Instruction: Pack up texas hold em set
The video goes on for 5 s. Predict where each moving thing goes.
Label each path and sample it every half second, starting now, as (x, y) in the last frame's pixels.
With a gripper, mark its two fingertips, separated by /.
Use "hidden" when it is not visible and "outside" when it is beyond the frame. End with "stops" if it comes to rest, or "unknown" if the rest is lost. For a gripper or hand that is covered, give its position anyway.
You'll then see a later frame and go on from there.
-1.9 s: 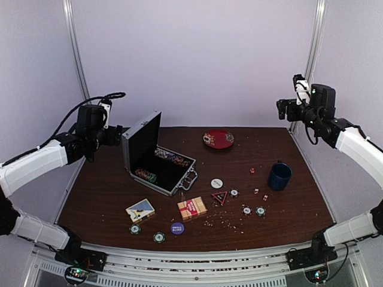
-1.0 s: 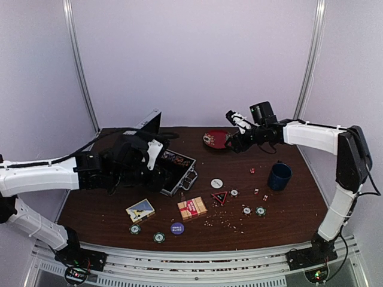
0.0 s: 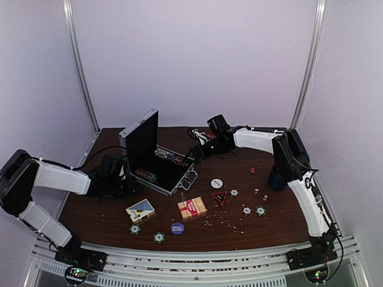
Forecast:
silver poker case: (154, 157) (155, 156) (161, 164) (165, 170) (166, 164) (170, 159) stops
red and tan card box: (192, 209) (192, 209) (192, 209) (192, 209) (192, 209) (192, 209) (192, 209) (192, 209) (192, 209) (192, 209) (187, 216)
robot's left gripper: (132, 190)/(141, 187) (135, 184)/(141, 182) (138, 181)/(143, 179) (136, 180)/(142, 178) (135, 176)/(142, 175) (132, 168)/(143, 166) (131, 167)/(143, 167) (130, 170)/(142, 170) (129, 170)/(148, 174) (132, 163)/(150, 168) (131, 161)/(149, 166)
robot's right gripper: (185, 160)/(194, 156) (188, 164)/(193, 161) (191, 176)/(194, 171) (190, 196)/(192, 189) (183, 176)/(188, 169) (185, 153)/(192, 149) (182, 165)/(189, 161) (186, 165)/(192, 160) (201, 201)/(200, 185) (204, 216)/(199, 196) (197, 228)/(190, 208)

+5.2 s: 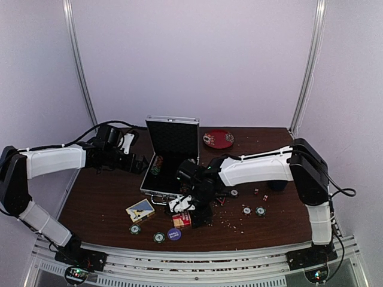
red and tan card box: (185, 218) (184, 217) (178, 196) (172, 168) (172, 159) (171, 164) (172, 167) stops
robot's left gripper: (131, 161)/(149, 166) (131, 160)/(149, 165) (117, 151)/(137, 154) (107, 147)/(126, 148) (108, 148)/(128, 149) (108, 148)/(128, 149) (109, 148)/(128, 149) (110, 148)/(129, 148) (118, 158)/(133, 159) (136, 187)/(151, 195) (134, 202)/(149, 215)
robot's right gripper: (194, 228)/(188, 208) (189, 226)/(186, 211) (167, 192)/(168, 175) (175, 173)/(180, 159) (174, 164)/(180, 150) (174, 170)/(178, 156) (174, 171)/(178, 156) (174, 173)/(177, 156) (168, 169)/(171, 150) (231, 211)/(231, 192) (239, 208)/(242, 191)

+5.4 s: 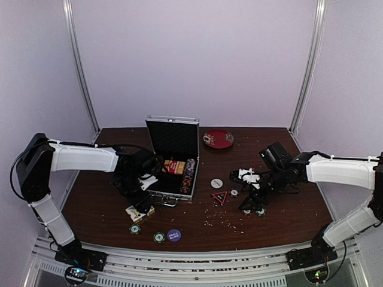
blue and white card box: (141, 211) (141, 211) (142, 213) (161, 192) (168, 183) stops
robot's left gripper: (134, 200)/(147, 213) (136, 205)/(148, 216) (135, 209)/(146, 220) (158, 186)/(165, 202) (166, 167)/(166, 185) (166, 170)/(164, 188) (169, 171)/(166, 189) (162, 150)/(165, 168) (166, 158)/(168, 162) (171, 172)/(172, 176) (171, 170)/(173, 174)
robot's right gripper: (239, 208)/(241, 191) (239, 210)/(241, 193) (239, 211)/(241, 194) (239, 213)/(240, 196) (239, 214)/(240, 197) (239, 214)/(240, 197) (240, 216)/(241, 199) stops

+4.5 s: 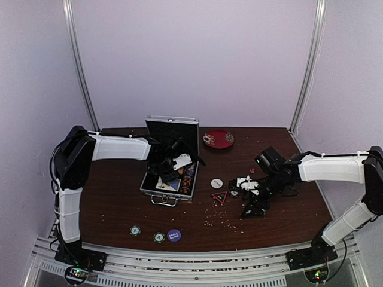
red and black triangular marker: (220, 197) (220, 197) (220, 197) (220, 197) (220, 197) (220, 198) (219, 196) (206, 187) (189, 176) (174, 166) hidden
robot's left gripper: (171, 173)/(173, 177) (170, 169)/(172, 173) (160, 149)/(166, 158) (138, 133)/(158, 150) (125, 128)/(147, 139) (121, 128)/(144, 140) (116, 125)/(139, 137) (103, 122)/(128, 132) (96, 119)/(122, 128) stops
robot's right gripper: (242, 216)/(243, 200) (242, 216)/(243, 200) (237, 205)/(239, 190) (224, 198)/(223, 182) (221, 208)/(217, 191) (223, 208)/(219, 192) (224, 205)/(220, 193) (193, 168)/(194, 155) (175, 171)/(178, 158) (172, 168)/(175, 155) (172, 170)/(174, 157)

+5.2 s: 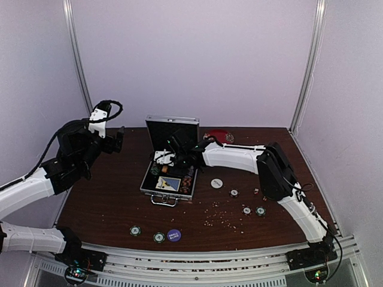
white dealer button: (217, 184) (217, 184) (217, 184) (217, 184) (217, 183) (217, 183) (217, 182) (212, 191) (207, 202) hidden hidden
robot's left gripper: (97, 119)/(123, 128) (97, 118)/(123, 127) (106, 120)/(127, 129) (119, 124)/(138, 134) (122, 126)/(140, 138) (122, 126)/(140, 138) (121, 126)/(140, 137) (121, 126)/(139, 137) (120, 125)/(139, 136) stops
robot's right gripper: (171, 171)/(174, 156) (171, 172)/(174, 156) (177, 181)/(179, 164) (216, 188)/(219, 176) (209, 186)/(215, 174) (216, 187)/(222, 177) (216, 187)/(221, 178) (217, 187)/(221, 179) (207, 205)/(210, 196) (185, 172)/(189, 162) (175, 169)/(180, 159)

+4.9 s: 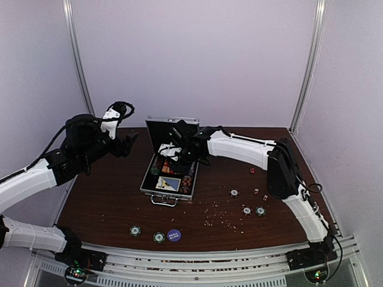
robot's right gripper: (176, 170)/(180, 160) (173, 165)/(178, 155) (173, 167)/(179, 156) (177, 159)/(184, 147) (217, 191)/(221, 180) (238, 174)/(244, 167) (250, 172)/(256, 167) (250, 172)/(254, 169) (248, 171)/(251, 170) (205, 173)/(206, 170) (177, 172)/(178, 169)

